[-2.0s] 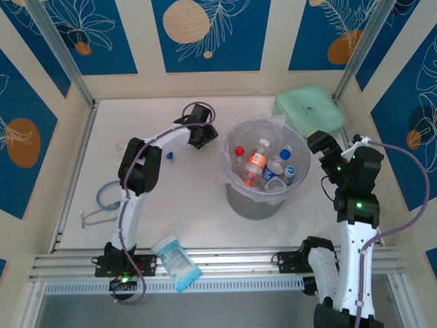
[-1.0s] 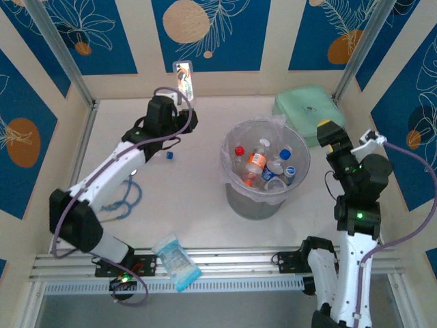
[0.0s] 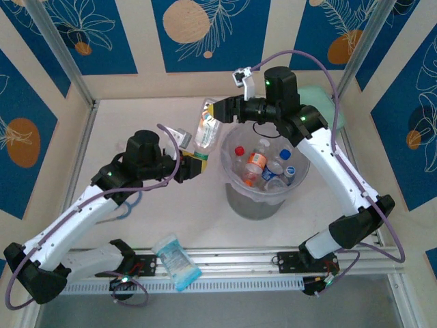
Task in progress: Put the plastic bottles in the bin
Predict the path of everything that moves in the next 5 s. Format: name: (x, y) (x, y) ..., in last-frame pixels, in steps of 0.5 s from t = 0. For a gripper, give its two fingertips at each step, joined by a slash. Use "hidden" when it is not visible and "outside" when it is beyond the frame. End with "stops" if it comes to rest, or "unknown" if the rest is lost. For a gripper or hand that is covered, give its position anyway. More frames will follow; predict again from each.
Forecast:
clear bottle with white cap and green band: (208, 133) (227, 128) (247, 124) (255, 124) (250, 134) (249, 141) (255, 149) (258, 154) (258, 152) (259, 155) (259, 160)
grey bin with plastic liner: (263, 168) (263, 168) (263, 168) (263, 168) (262, 168) (261, 168) (264, 173) (266, 179) stops
bottle with orange cap and label: (256, 163) (256, 163) (256, 163) (256, 163) (256, 165) (256, 167) (258, 174) (259, 181) (259, 180) (259, 181) (258, 184)
clear bottle with red cap: (240, 164) (240, 164) (240, 164) (240, 164) (239, 165) (237, 165) (239, 171) (240, 178) (240, 178) (240, 180) (240, 183)
clear bottle with blue cap: (272, 169) (272, 169) (272, 169) (272, 169) (272, 171) (271, 172) (273, 178) (275, 184) stops
robot's left gripper: (199, 159)/(205, 163) (187, 153)/(206, 161) (152, 168)/(173, 160) (147, 168)/(166, 155) (145, 172)/(164, 158) (145, 172)/(163, 157) (146, 171)/(165, 156) (148, 170)/(166, 155) (148, 167)/(166, 151) (149, 164)/(166, 149) (152, 168)/(169, 153)
robot's right gripper: (211, 108)/(221, 105) (230, 95)/(239, 92) (285, 95)/(296, 94) (267, 106)/(279, 105) (261, 108)/(274, 107) (257, 128)/(269, 129) (268, 133)/(278, 138) (277, 142)/(297, 148) (275, 130)/(288, 130) (268, 124)/(273, 124) (284, 143)/(286, 143)

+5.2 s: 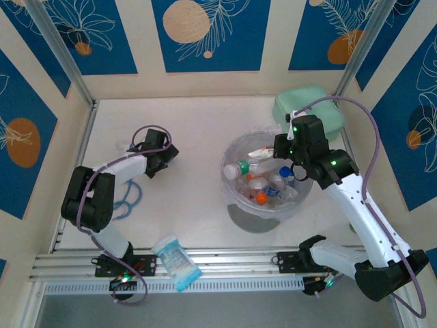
clear bottle with white cap and green band: (259, 162) (259, 164) (260, 169) (264, 165) (265, 163) (265, 163) (267, 163) stops
clear bottle with blue label: (142, 149) (142, 149) (142, 149) (142, 149) (143, 147) (150, 134) (160, 112) (187, 120) (215, 131) (236, 132) (256, 132)
robot's left gripper: (154, 168)/(171, 152) (157, 164)/(173, 148) (159, 165)/(175, 149) (160, 163)/(175, 147) (161, 162)/(172, 150) (164, 159)/(168, 154) (165, 142)/(171, 140) (183, 157)/(189, 160) (197, 169)/(201, 173) (193, 159)/(207, 175) (195, 138)/(214, 148)
robot's right gripper: (279, 140)/(281, 140) (280, 140)/(291, 139) (249, 149)/(257, 146) (262, 150)/(270, 148) (266, 149)/(278, 146) (270, 149)/(282, 147) (261, 138)/(276, 134) (215, 117)/(235, 111) (218, 100)/(229, 100) (232, 94)/(238, 93) (299, 97)/(310, 94)

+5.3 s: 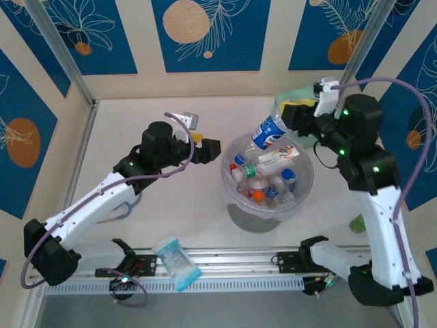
clear bottle with white cap and green band: (269, 161) (266, 163) (265, 165) (266, 164) (266, 164) (266, 165) (266, 165) (266, 164) (264, 159) (236, 139) (205, 119)
clear bottle with blue label: (268, 132) (258, 143) (251, 149) (250, 149) (249, 149) (250, 151) (249, 153) (248, 151) (245, 148) (216, 133) (185, 118)
grey bin with plastic liner: (265, 180) (264, 180) (263, 180) (263, 182) (262, 183) (262, 183) (262, 183) (262, 183) (261, 179) (237, 159) (211, 142)
bottle with orange cap and label: (257, 184) (258, 183) (258, 183) (257, 185) (256, 187) (256, 187) (256, 187) (256, 187) (256, 184) (235, 163) (210, 143)
clear bottle with red cap: (240, 182) (239, 185) (239, 187) (239, 189) (240, 190) (240, 190) (240, 190) (239, 190) (239, 186) (217, 165) (192, 144)
clear bottle with blue cap: (274, 187) (275, 186) (275, 186) (274, 187) (274, 188) (274, 188) (274, 188) (273, 188) (273, 182) (248, 157) (220, 134)
robot's left gripper: (203, 137)/(221, 143) (214, 145)/(232, 151) (215, 146)/(233, 151) (216, 146)/(233, 151) (215, 146)/(233, 151) (217, 146)/(235, 151) (223, 146)/(236, 150) (232, 144)/(237, 146) (232, 142)/(234, 143) (210, 129)/(212, 129) (160, 118)/(161, 118)
robot's right gripper: (286, 104)/(297, 102) (270, 112)/(281, 109) (261, 127)/(272, 126) (259, 132)/(279, 132) (274, 118)/(290, 118) (270, 126)/(272, 126) (270, 127)/(278, 127) (273, 123)/(287, 123) (292, 124)/(306, 125) (292, 128)/(304, 130) (289, 133)/(301, 135)

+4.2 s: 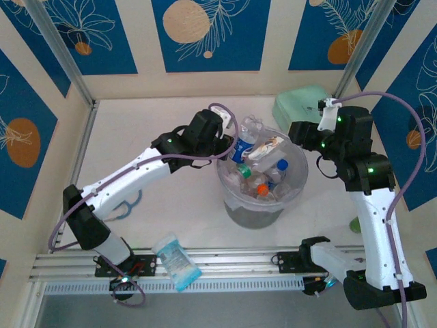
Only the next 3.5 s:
clear bottle with white cap and green band: (263, 156) (218, 127) (201, 118) (196, 115) stops
clear bottle with blue label: (243, 146) (198, 123) (181, 117) (176, 114) stops
grey bin with plastic liner: (260, 176) (222, 148) (207, 141) (202, 139) stops
bottle with orange cap and label: (257, 181) (221, 150) (206, 141) (201, 139) stops
clear bottle with red cap: (238, 184) (202, 152) (188, 143) (184, 142) stops
clear bottle with blue cap: (272, 178) (232, 143) (216, 132) (211, 131) stops
robot's left gripper: (227, 140)/(229, 140) (187, 122)/(188, 122) (161, 118)/(162, 118) (142, 114)/(171, 115) (107, 158)/(136, 155) (116, 168)/(141, 166) (126, 161)/(150, 160) (127, 157)/(151, 157)
robot's right gripper: (294, 126)/(308, 127) (291, 129)/(304, 131) (285, 143)/(298, 145) (277, 162)/(301, 166) (279, 166)/(303, 169) (275, 164)/(298, 164) (276, 157)/(299, 156) (279, 153)/(302, 153)

